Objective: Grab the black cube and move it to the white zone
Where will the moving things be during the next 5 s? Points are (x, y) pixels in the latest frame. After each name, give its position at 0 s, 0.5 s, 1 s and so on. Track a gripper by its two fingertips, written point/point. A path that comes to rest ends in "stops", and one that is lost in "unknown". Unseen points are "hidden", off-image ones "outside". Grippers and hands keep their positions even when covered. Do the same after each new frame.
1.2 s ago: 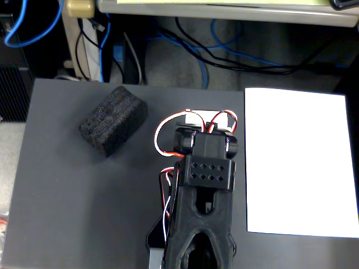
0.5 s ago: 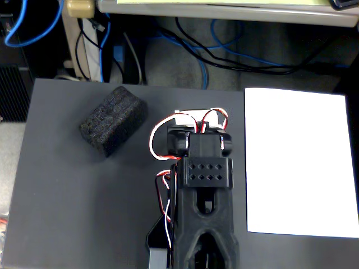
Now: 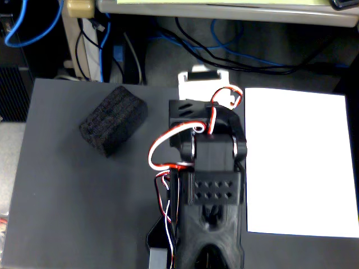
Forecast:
black foam block: (114, 120) (114, 120) (114, 120) (114, 120) (124, 130) (121, 116) (179, 66) (313, 71) (331, 118) (319, 136) (310, 150)
white robot gripper: (199, 95)/(199, 83) (177, 84)/(174, 70) (139, 111)/(114, 87) (138, 123)/(80, 79) (146, 140)/(102, 113) (138, 128)/(103, 98) (184, 85)/(171, 48) (299, 92)/(323, 57) (319, 135)/(350, 105) (312, 149)/(343, 118) (307, 157)/(340, 124)

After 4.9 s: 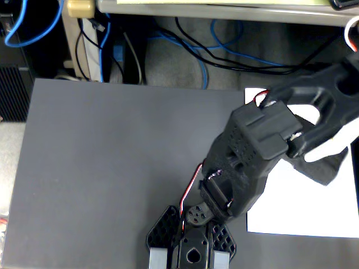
white robot gripper: (306, 160)/(338, 128) (311, 145)/(345, 111) (259, 74)/(280, 27) (238, 89)/(267, 38) (221, 95)/(258, 39) (218, 87)/(240, 46) (210, 119)/(211, 108) (209, 158)/(211, 149) stops

